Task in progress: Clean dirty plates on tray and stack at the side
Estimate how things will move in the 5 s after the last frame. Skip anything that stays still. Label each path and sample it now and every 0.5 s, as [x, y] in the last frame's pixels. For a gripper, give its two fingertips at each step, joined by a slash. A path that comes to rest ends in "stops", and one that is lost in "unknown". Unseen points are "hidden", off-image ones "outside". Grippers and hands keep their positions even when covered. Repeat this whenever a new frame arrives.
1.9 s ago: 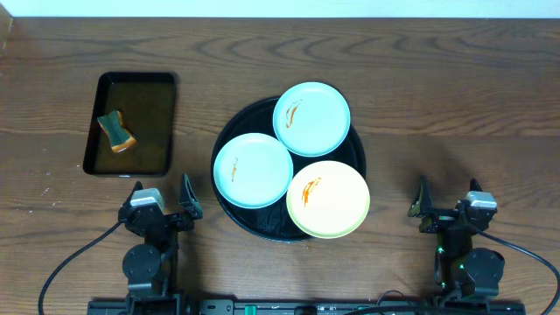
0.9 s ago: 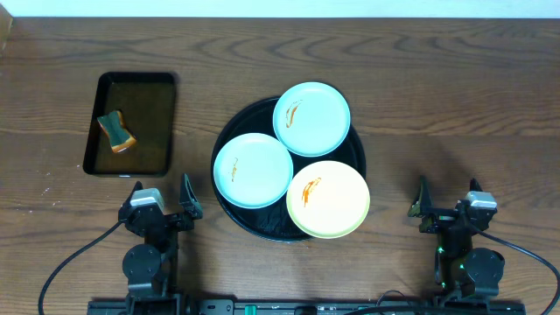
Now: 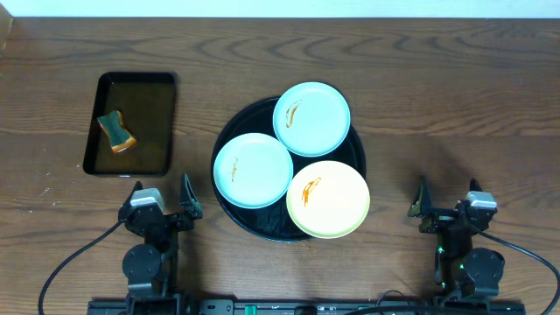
robot's left gripper: [143, 183]/[184, 176] [143, 183]/[184, 176] [143, 183]/[184, 176] [153, 180]/[193, 175] [157, 166]/[198, 170] [134, 153]/[179, 142] [128, 134]/[168, 118] [134, 140]/[172, 123] [132, 137]/[170, 121] [96, 147]/[123, 119] [92, 143]/[121, 120]

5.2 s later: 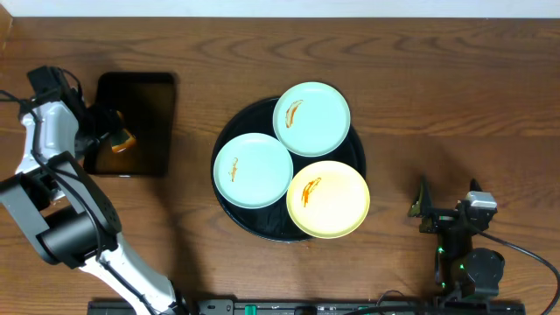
green and orange sponge: [116, 131] [116, 131] [116, 131] [118, 131] [117, 111] [115, 87] [124, 89] [110, 80] [110, 83] [104, 72] [113, 89]
robot's left gripper: [91, 145]/[119, 124] [95, 131]/[126, 116] [107, 139]/[128, 128] [117, 133]/[118, 132] [119, 107]/[120, 106] [106, 83]/[107, 82] [124, 96]/[126, 95] [94, 68]/[95, 67] [127, 91]/[128, 90] [109, 85]/[110, 84] [106, 68]/[106, 67]

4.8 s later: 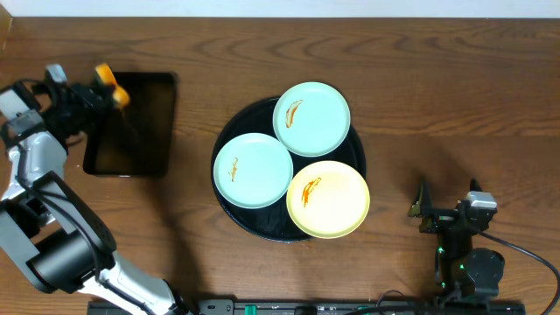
green and orange sponge: [112, 86] [115, 94] [103, 63] [120, 92] [120, 98] [120, 98] [119, 96] [115, 86] [113, 85] [117, 109] [118, 108]
robot's left gripper: [113, 85]/[113, 84] [118, 102]/[118, 101] [107, 64]/[107, 63] [125, 93]/[124, 91] [125, 99]/[124, 98] [125, 99]/[124, 98] [124, 99]/[124, 98] [118, 83]/[117, 82] [117, 115]/[117, 113] [126, 119]/[126, 117] [125, 95]/[125, 94]

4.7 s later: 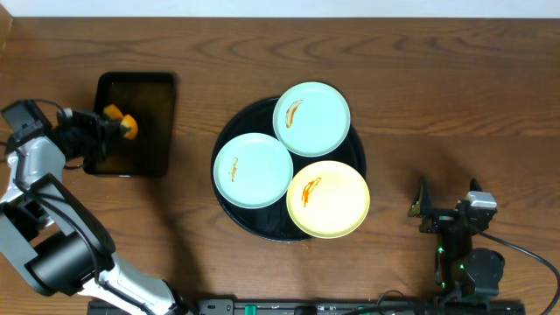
green and orange sponge: [120, 123] [117, 98] [114, 74] [111, 59] [109, 86] [108, 81] [104, 75] [105, 80] [92, 69] [93, 68] [153, 101]
robot's left gripper: [124, 122]/[124, 120] [127, 122]/[127, 120] [115, 58]/[114, 57] [127, 78]/[126, 77] [102, 72]/[102, 70] [105, 83]/[107, 82] [85, 56]/[87, 56] [108, 87]/[109, 87] [127, 121]/[128, 121] [74, 66]/[76, 66] [101, 86]/[103, 85]

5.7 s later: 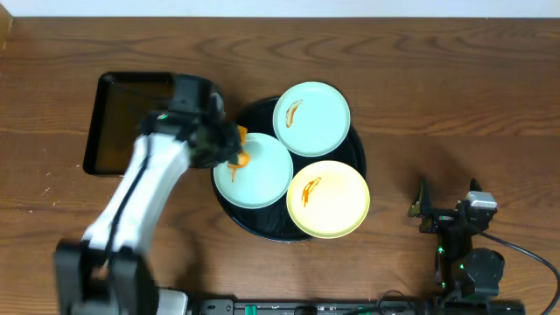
green and orange sponge: [237, 147] [249, 175] stops
robot's left gripper: [236, 150]/[238, 150] [242, 175]/[263, 164] [190, 130]/[222, 115] [154, 130]/[186, 111] stops
robot's right gripper: [422, 176]/[470, 180] [422, 176]/[470, 180] [422, 176]/[470, 180] [423, 174]/[470, 177] [458, 178]/[505, 164] [409, 70]/[452, 65] [335, 101]/[366, 104] [285, 133]/[325, 120] [292, 161]/[299, 159] [289, 167]/[296, 165] [290, 165]/[291, 165]

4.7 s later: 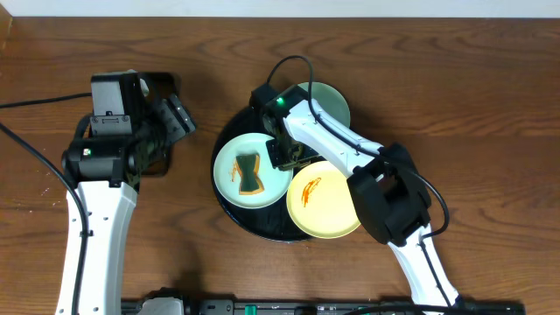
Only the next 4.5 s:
green and orange sponge: [249, 174] [250, 175] [250, 175] [250, 175] [250, 175] [250, 175] [250, 175] [252, 172] [253, 167] [233, 167]
robot's left gripper: [154, 131]/[186, 111] [163, 133]/[194, 114] [208, 152]/[226, 139] [234, 174]/[252, 163] [237, 174]/[256, 166] [242, 179]/[262, 171] [249, 176]/[251, 175] [249, 163]/[251, 163] [252, 167]/[254, 166] [221, 177]/[222, 176]

